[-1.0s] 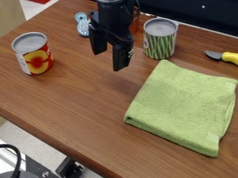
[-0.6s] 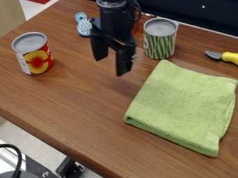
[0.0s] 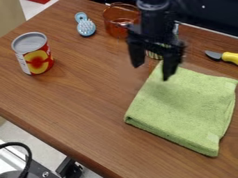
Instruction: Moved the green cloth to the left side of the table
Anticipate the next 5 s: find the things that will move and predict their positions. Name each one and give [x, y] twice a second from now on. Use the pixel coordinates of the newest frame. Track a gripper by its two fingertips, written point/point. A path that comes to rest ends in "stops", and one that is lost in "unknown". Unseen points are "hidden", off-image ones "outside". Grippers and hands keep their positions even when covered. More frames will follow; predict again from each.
green cloth: [184, 105] [184, 105] [184, 105] [184, 106] [178, 108] [156, 107] [133, 104] [109, 100] [93, 97] [91, 96] [91, 94]
black robot gripper: [137, 67]/[167, 80] [168, 81]/[184, 89] [182, 96]/[187, 98] [180, 105]/[185, 107] [173, 109]/[178, 112] [153, 109]/[157, 112] [130, 106]/[134, 108] [106, 102]/[110, 104] [91, 99]/[95, 101] [89, 97]/[93, 100] [90, 87]/[94, 90]

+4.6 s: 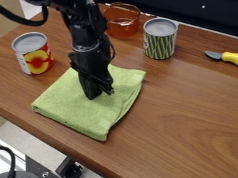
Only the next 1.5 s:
black robot gripper: [89, 97]/[92, 99] [90, 85]/[94, 87] [92, 75]/[96, 77] [93, 69]/[97, 71]

